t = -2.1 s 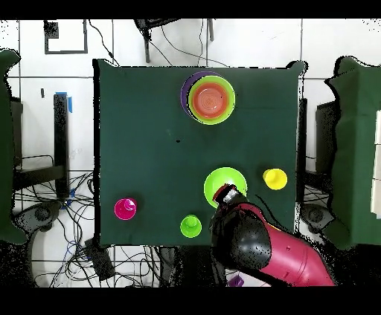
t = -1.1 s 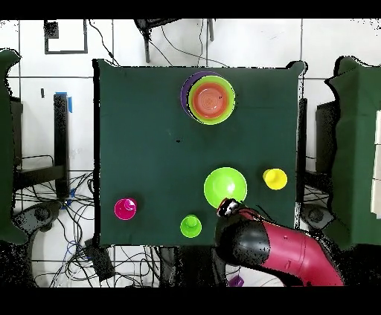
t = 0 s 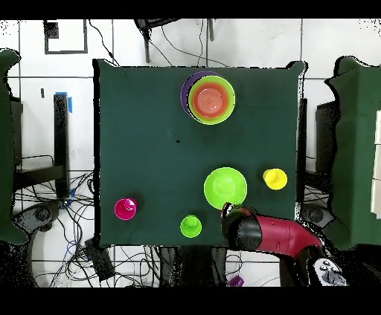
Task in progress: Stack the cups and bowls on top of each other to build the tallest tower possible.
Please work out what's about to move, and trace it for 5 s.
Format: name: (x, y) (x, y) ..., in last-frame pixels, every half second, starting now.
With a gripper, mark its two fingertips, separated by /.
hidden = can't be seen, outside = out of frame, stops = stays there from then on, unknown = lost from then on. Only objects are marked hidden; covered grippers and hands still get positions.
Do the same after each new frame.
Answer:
green bowl: (226, 188) (228, 195) (228, 197) (229, 196) (228, 190) (227, 187) (226, 187) (222, 186) (218, 184) (217, 183) (210, 185)
gripper: (234, 206)/(245, 211) (233, 211)/(243, 215) (228, 214)/(239, 218) (228, 214)/(238, 217) (230, 205)/(241, 209) (231, 201)/(241, 205) (228, 202)/(238, 206) (220, 200)/(230, 203) (219, 197)/(229, 200) (222, 195)/(228, 197) (224, 191)/(227, 192)

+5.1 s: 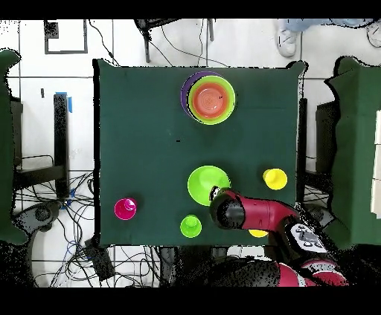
green bowl: (209, 185) (208, 185) (204, 181) (205, 171) (205, 162) (207, 155) (215, 150) (225, 149) (229, 150) (228, 152) (225, 150)
gripper: (224, 190)/(227, 191) (224, 190)/(226, 190) (222, 185)/(222, 185) (224, 177)/(224, 177) (224, 170)/(224, 170) (224, 162)/(224, 162) (234, 158)/(234, 158) (244, 158)/(244, 158) (246, 159)/(246, 159) (247, 163)/(247, 163) (244, 160)/(244, 160)

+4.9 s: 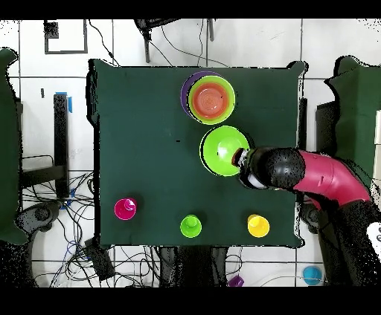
green bowl: (226, 150) (223, 148) (219, 143) (216, 140) (211, 140) (209, 140) (207, 139) (205, 134) (206, 129) stops
gripper: (245, 161)/(245, 161) (242, 157)/(242, 157) (239, 151)/(239, 151) (236, 149)/(236, 149) (233, 143)/(233, 143) (230, 141)/(230, 141) (228, 142)/(228, 142) (226, 139)/(226, 139) stops

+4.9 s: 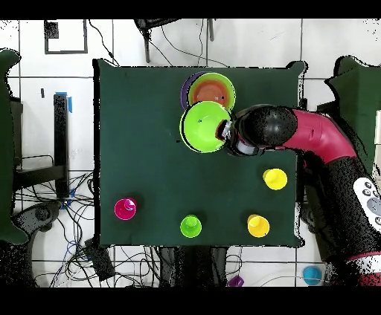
green bowl: (207, 127) (205, 127) (206, 123) (209, 113) (212, 109) (212, 111) (208, 114) stops
gripper: (226, 137)/(226, 137) (226, 132)/(226, 132) (226, 129)/(226, 129) (227, 125)/(227, 125) (232, 120)/(232, 120) (232, 121)/(232, 121) (227, 125)/(227, 125) (225, 128)/(225, 128) (225, 128)/(225, 128) (226, 126)/(226, 126) (228, 122)/(228, 122)

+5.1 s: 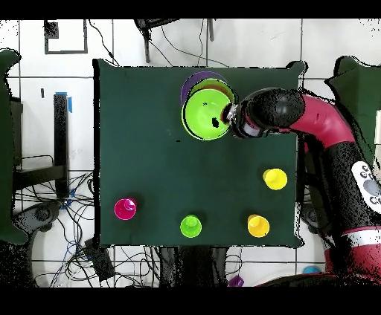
green bowl: (208, 114) (213, 106) (215, 103) (215, 103) (212, 106) (208, 109) (208, 111) (216, 100) (218, 98) stops
gripper: (228, 121)/(228, 121) (232, 117)/(232, 117) (234, 115)/(234, 115) (233, 116)/(233, 116) (229, 118)/(229, 118) (226, 119)/(226, 119) (229, 115)/(229, 115) (235, 108)/(235, 108) (239, 102)/(239, 102) stops

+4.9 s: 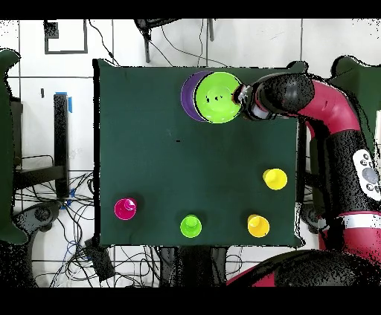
gripper: (239, 101)/(239, 101) (237, 100)/(241, 103) (232, 98)/(242, 104) (230, 98)/(240, 104) (231, 99)/(241, 105) (233, 96)/(244, 102) (237, 96)/(248, 102) (245, 97)/(256, 104) (246, 105)/(257, 112) (238, 115)/(249, 121) (223, 127)/(235, 131)

